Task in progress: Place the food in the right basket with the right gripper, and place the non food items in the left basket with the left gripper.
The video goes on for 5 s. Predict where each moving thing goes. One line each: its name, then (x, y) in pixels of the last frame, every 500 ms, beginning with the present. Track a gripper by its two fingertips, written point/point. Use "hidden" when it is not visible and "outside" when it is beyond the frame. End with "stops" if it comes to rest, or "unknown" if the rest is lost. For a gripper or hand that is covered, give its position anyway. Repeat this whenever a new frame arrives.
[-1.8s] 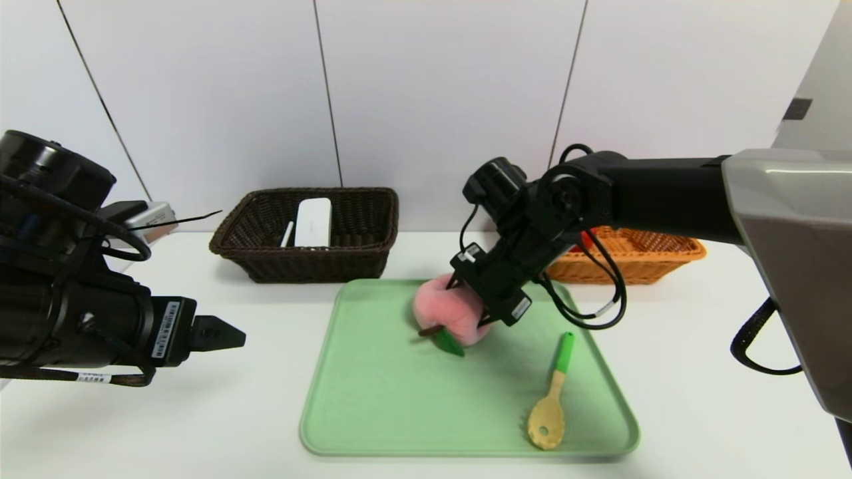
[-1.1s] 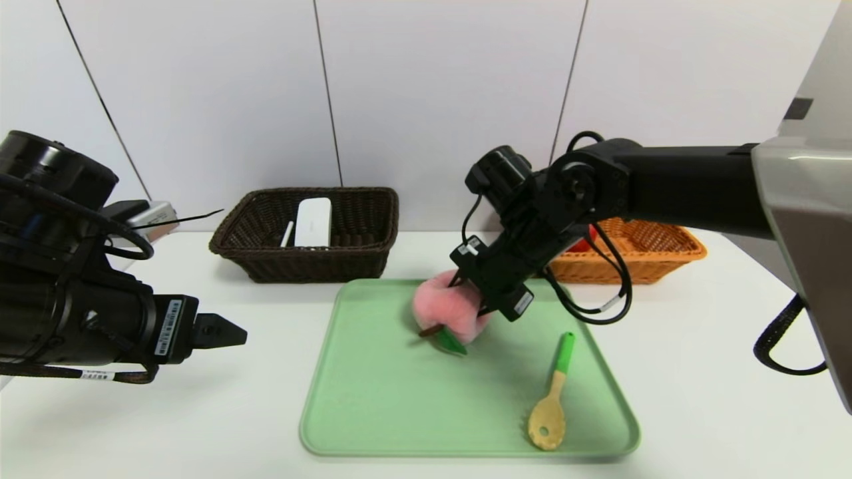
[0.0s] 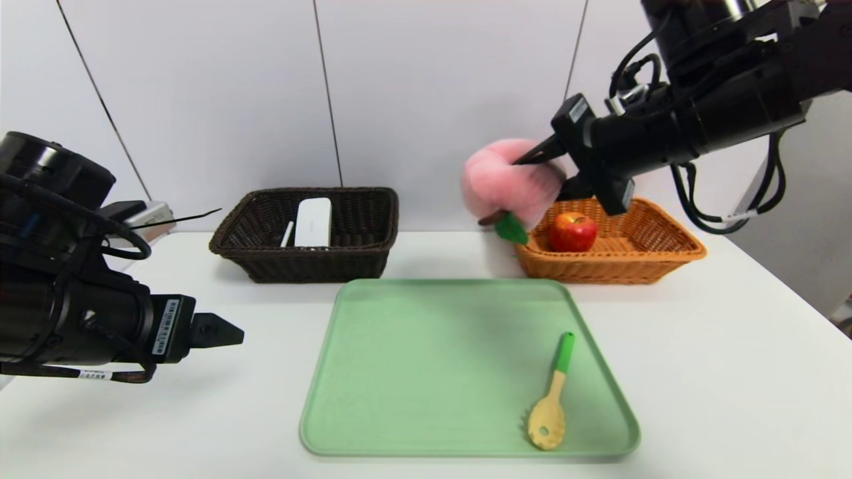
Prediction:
pink plush peach: (511, 184) (574, 167) (603, 185) (617, 196) (628, 206) (633, 212) (631, 214) (628, 224) stops
robot's left gripper: (151, 337)/(235, 336) (154, 338)/(237, 337) (158, 337)/(240, 336) (157, 337)/(240, 336) (158, 338)/(240, 337) (158, 338)/(240, 337) (157, 339)/(240, 337) (156, 338)/(239, 336) (173, 312)/(255, 311) (269, 281)/(352, 289) (392, 285)/(483, 302)
robot's right gripper: (517, 172)/(534, 195) (581, 156)/(596, 176) (610, 175)/(625, 192) (633, 186)/(647, 203) (642, 197)/(656, 213) (635, 195)/(660, 223) (634, 190)/(669, 228) (636, 181)/(675, 223) (651, 150)/(695, 199) (693, 174)/(772, 222) (775, 203)/outside

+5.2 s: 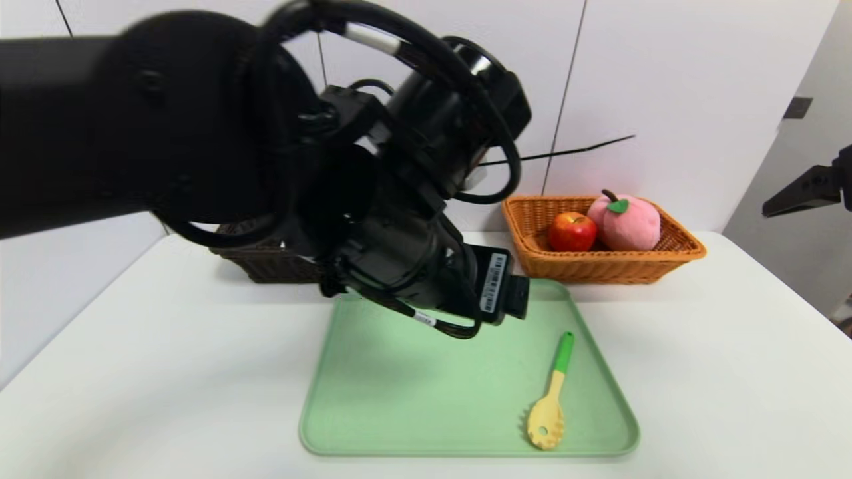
wooden pasta spoon with green handle: (551, 398) (551, 398) (551, 398) (551, 398) (551, 398) (551, 398) (551, 398) (551, 398) (550, 395) (548, 388) (544, 376)
robot's left gripper: (429, 288)/(520, 308) (496, 326)/(580, 363) (511, 331)/(594, 368) (516, 344)/(597, 380) (516, 347)/(595, 382) (514, 358)/(590, 392) (515, 361)/(590, 395) (515, 362)/(590, 396) (535, 371)/(571, 386) (549, 376)/(552, 378) (548, 354)/(551, 355)
robot's right gripper: (782, 215)/outside (786, 241)/outside (786, 258)/outside (790, 269)/outside (794, 271)/outside (794, 278)/outside stops

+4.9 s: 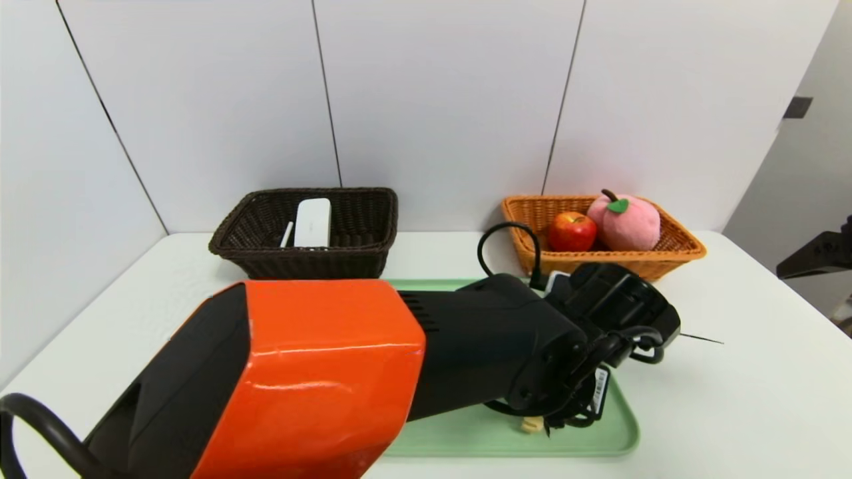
wooden pasta spoon with green handle: (546, 383) (472, 277) (343, 196) (284, 187) (280, 202) (285, 209) (289, 214) hidden hidden hidden hidden
robot's left gripper: (547, 362)/(550, 363) (493, 251)/(497, 251) (327, 155)/(331, 154) (292, 186)/(295, 184) (291, 205)/(292, 203) (294, 210)/(296, 208) (294, 221)/(303, 209) (286, 221)/(311, 188) (226, 127)/(285, 114) (203, 187)/(269, 203) (10, 271)/(121, 279)
robot's right gripper: (798, 279)/outside (797, 281)/outside (793, 283)/outside (792, 286)/outside (790, 295)/outside (789, 300)/outside (786, 301)/outside (785, 301)/outside (764, 280)/outside (700, 232)/(787, 221) (726, 260)/(815, 229)

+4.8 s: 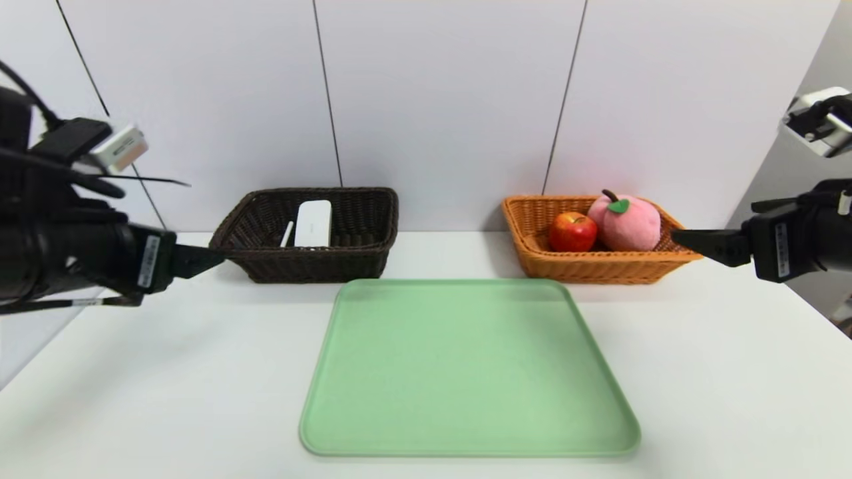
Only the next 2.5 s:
robot's left gripper: (114, 242)/(202, 258) outside/(31, 351) outside outside outside outside
robot's right gripper: (689, 239)/(771, 209) (792, 328)/outside outside outside outside outside

